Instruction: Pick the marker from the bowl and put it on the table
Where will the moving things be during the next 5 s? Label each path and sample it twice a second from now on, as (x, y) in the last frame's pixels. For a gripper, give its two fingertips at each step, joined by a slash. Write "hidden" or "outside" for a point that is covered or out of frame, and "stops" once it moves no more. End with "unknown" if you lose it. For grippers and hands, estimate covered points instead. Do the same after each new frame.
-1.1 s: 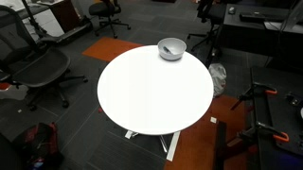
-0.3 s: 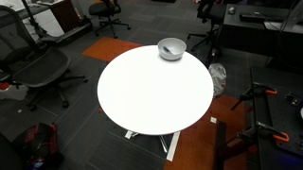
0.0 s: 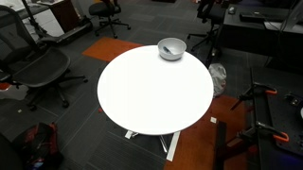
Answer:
teal and black marker: (170, 52) (170, 52) (170, 52) (170, 52) (170, 52) (170, 52) (171, 52) (171, 52) (171, 52) (175, 51) (179, 49)
black robot gripper: (204, 10)/(215, 5) (194, 20)/(205, 14) (179, 30)/(191, 24) (171, 36)/(183, 30) (167, 42)/(179, 36) (165, 47)/(177, 41) (165, 49)/(174, 44) (166, 50)/(172, 47) (167, 51)/(170, 49) (169, 50)/(172, 47) (171, 48)/(173, 45)

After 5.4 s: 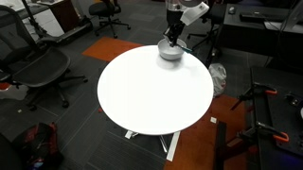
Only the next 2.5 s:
teal and black marker: (183, 48) (185, 56) (187, 63) (186, 68) (184, 72) (183, 75)
black robot gripper: (172, 46)/(175, 44) (176, 54)/(178, 52) (179, 62)/(181, 59) (177, 63)/(180, 59) (174, 64)/(180, 59) (173, 65)/(179, 59)

